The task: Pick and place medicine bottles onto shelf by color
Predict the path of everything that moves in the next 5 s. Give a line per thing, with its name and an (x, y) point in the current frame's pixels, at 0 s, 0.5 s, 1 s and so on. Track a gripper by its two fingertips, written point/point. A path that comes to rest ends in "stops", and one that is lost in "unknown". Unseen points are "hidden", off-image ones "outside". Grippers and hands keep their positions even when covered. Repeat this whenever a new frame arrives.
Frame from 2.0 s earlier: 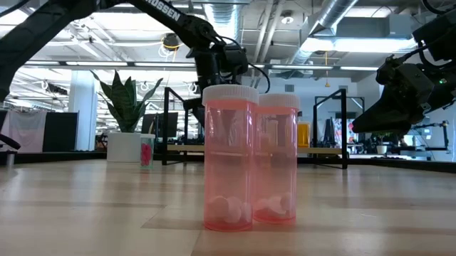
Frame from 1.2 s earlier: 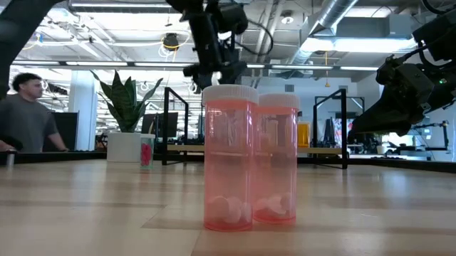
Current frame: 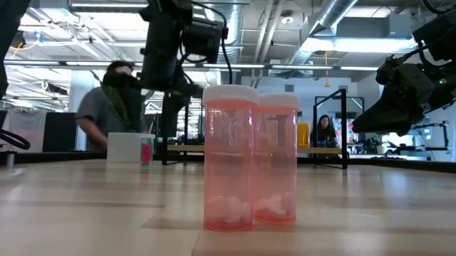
teal bottle with red pills: (147, 151) (147, 151) (147, 151) (147, 151) (152, 149) (174, 134) (187, 126) hidden hidden hidden hidden
robot's left gripper: (137, 129)/(161, 134) (135, 152)/(160, 156) (139, 154)/(158, 157) (141, 155)/(155, 157) (145, 154)/(154, 155) (160, 146)/(168, 146) (194, 122)/(199, 122) (213, 119)/(217, 118) (217, 119)/(222, 118) (220, 127)/(225, 126) (220, 127)/(225, 127)

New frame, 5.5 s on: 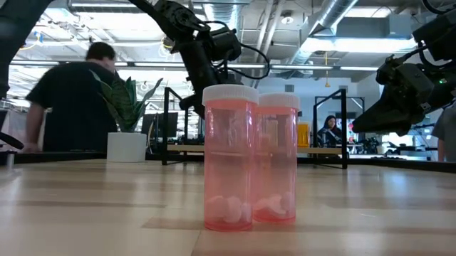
robot's left gripper: (221, 130)/(226, 130) (222, 131)/(228, 131) (222, 131)/(228, 131) (219, 128)/(230, 127) (218, 102)/(230, 101) (185, 65)/(192, 63) (146, 67)/(146, 67) (134, 86)/(134, 86) (132, 100)/(132, 100) (128, 110)/(128, 110) (126, 113)/(126, 113)

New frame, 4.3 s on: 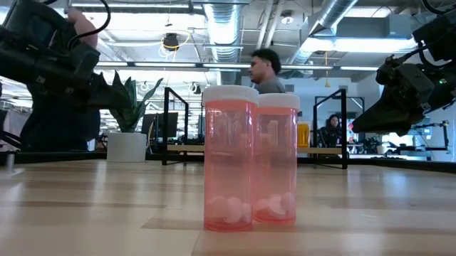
robot's left gripper: (130, 105)/(130, 105) (127, 111)/(127, 111) stops
robot's right gripper: (353, 124)/(353, 130) (353, 124)/(353, 130) (353, 124)/(353, 130) (350, 121)/(351, 127) (337, 89)/(338, 100) (335, 66)/(335, 79) (325, 31)/(324, 46) (308, 42)/(311, 60) (300, 36)/(302, 56) (306, 66)/(294, 83) (296, 5)/(275, 33)

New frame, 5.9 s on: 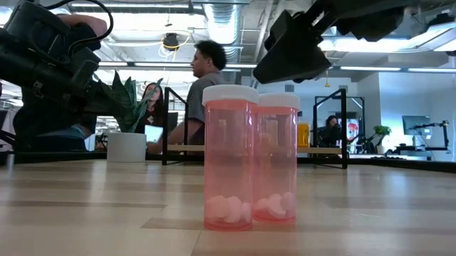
pink pill bottle: (275, 159) (275, 159) (275, 159) (275, 159) (275, 159) (275, 159) (287, 159) (300, 159) (301, 159) (280, 108) (260, 71)
robot's right gripper: (328, 15)/(260, 81) outside/(251, 81) (317, 33)/(241, 105) (323, 56)/(244, 117) (309, 97)/(238, 147) (308, 97)/(246, 143) (314, 96)/(259, 135) (292, 99)/(266, 120) (301, 108)/(276, 126) (276, 56)/(266, 69) (256, 54)/(253, 60)

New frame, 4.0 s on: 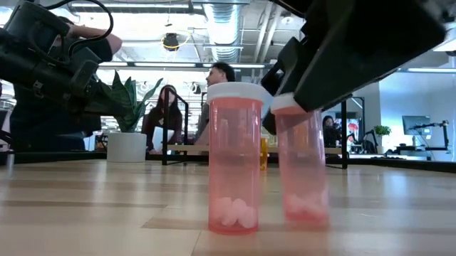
pink pill bottle: (301, 159) (280, 108) (260, 71) (248, 85) hidden hidden hidden hidden hidden hidden hidden
robot's right gripper: (301, 108)/(276, 126) (276, 56)/(266, 69) (256, 54)/(253, 60) (242, 83)/(244, 86) (226, 102)/(231, 107) (231, 117)/(237, 120) (236, 122)/(242, 125) (236, 125)/(242, 128) (235, 124)/(242, 128) (234, 123)/(245, 128) (242, 101)/(253, 107)

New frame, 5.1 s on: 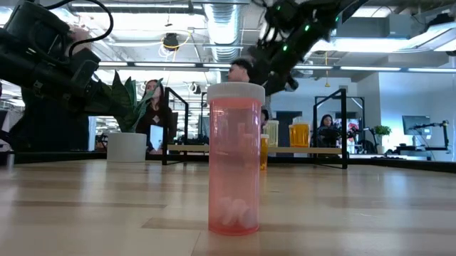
pink pill bottle: (234, 158) (234, 158) (234, 158) (234, 158) (234, 158) (234, 158) (234, 158) (234, 158) (237, 153) (250, 130) (260, 111)
robot's right gripper: (244, 93)/(255, 99) (255, 66)/(265, 81) (264, 85)/(258, 98) (314, 73)/(277, 91) (303, 0)/(248, 57) (243, 46)/(207, 97) (245, 112)/(204, 142) (236, 126)/(210, 147) (239, 129)/(216, 146) (238, 132)/(225, 142) (243, 76)/(232, 91)

